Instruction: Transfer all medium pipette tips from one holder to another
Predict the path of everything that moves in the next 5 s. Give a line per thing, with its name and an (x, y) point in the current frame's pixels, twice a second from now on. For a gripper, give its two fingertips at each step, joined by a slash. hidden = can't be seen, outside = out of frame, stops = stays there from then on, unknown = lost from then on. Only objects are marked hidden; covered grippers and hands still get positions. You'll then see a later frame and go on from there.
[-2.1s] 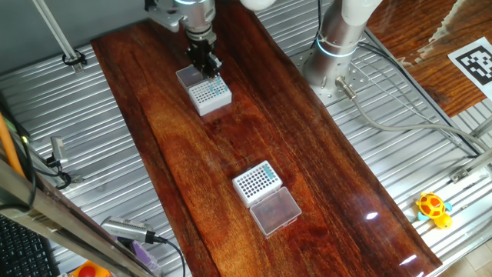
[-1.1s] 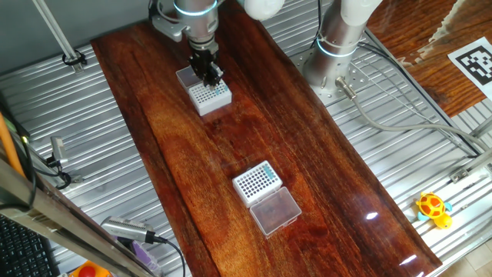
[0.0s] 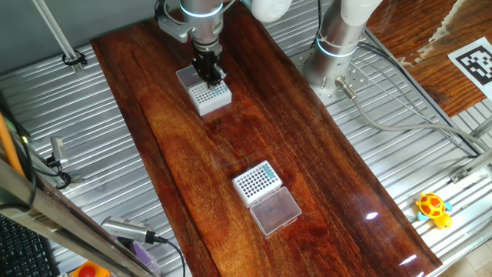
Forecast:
blue pipette tip: (211, 88) (211, 86) (211, 82) (213, 90) (224, 114) (226, 117) (239, 130) (259, 151) (264, 158) stops
gripper: (212, 88)/(209, 87) (210, 84)/(209, 83) (211, 76)/(210, 75) (213, 91)/(211, 90) (225, 110)/(224, 109) (226, 112)/(225, 111) (243, 129)/(241, 128) (265, 152)/(263, 151) (267, 154)/(266, 153) stops

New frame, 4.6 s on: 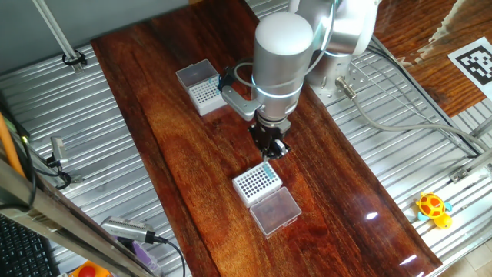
gripper: (266, 157)/(265, 156) (266, 157)/(264, 156) (266, 159)/(264, 157) (262, 155)/(253, 147) (245, 125)/(239, 122) (239, 108)/(233, 105) (234, 104)/(229, 101) (216, 84)/(212, 81) (213, 85)/(208, 82) (219, 91)/(210, 85) (218, 91)/(213, 88)

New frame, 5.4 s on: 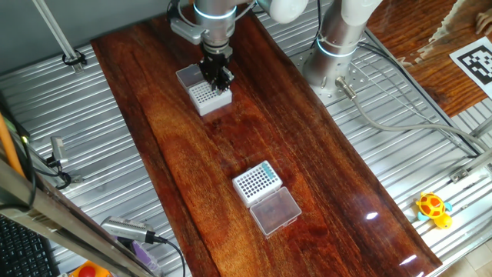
blue pipette tip: (214, 91) (213, 90) (212, 88) (213, 85) (219, 111) (223, 128) (232, 141) (241, 153) (246, 162) (251, 171) (255, 172)
gripper: (218, 93)/(214, 90) (214, 91)/(213, 90) (214, 80)/(213, 79) (213, 84)/(212, 84) (221, 112)/(219, 111) (222, 122)/(221, 121) (230, 134)/(228, 133) (251, 163)/(249, 162) (251, 164)/(250, 162) (253, 170)/(252, 168) (259, 171)/(257, 169)

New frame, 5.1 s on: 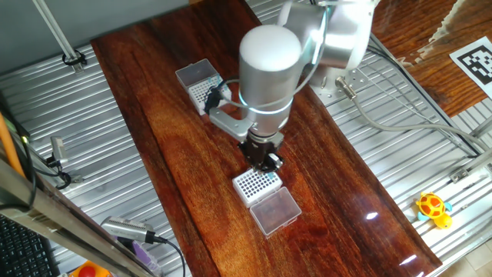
blue pipette tip: (256, 172) (262, 172) stops
gripper: (259, 171)/(257, 169) (265, 172)/(263, 171) (268, 171)/(267, 170) (269, 172)/(268, 171) (269, 173)/(267, 172) (268, 176)/(266, 174) (268, 175)/(263, 171) (251, 150)/(251, 150) (244, 134)/(244, 134) stops

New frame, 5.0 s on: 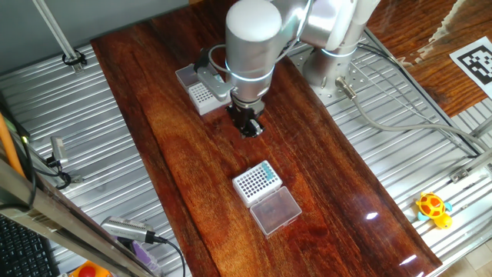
gripper: (243, 135)/(243, 135) (234, 120)/(234, 120) (220, 92)/(220, 92) (214, 69)/(214, 69) (217, 70)/(215, 69) (221, 77)/(215, 75) (223, 84)/(218, 81) (226, 86)/(221, 83) (229, 87)/(224, 84) (228, 90)/(223, 87) (227, 90)/(225, 88)

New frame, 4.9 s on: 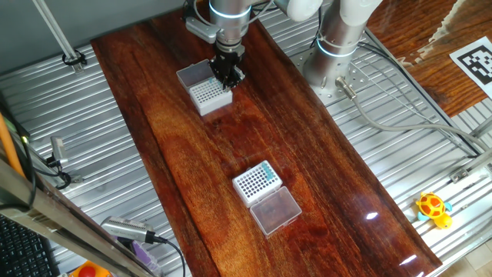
blue pipette tip: (224, 88) (221, 88) (215, 85) (211, 87) (222, 106) (236, 127) (237, 131) (242, 138) (259, 159) (264, 166) (265, 168)
gripper: (227, 90)/(224, 88) (223, 88)/(222, 87) (214, 82)/(213, 81) (213, 83)/(211, 82) (222, 104)/(220, 103) (237, 129)/(236, 128) (238, 129)/(237, 127) (243, 137)/(241, 136) (264, 162)/(262, 161) (269, 167)/(267, 166) (267, 171)/(265, 169)

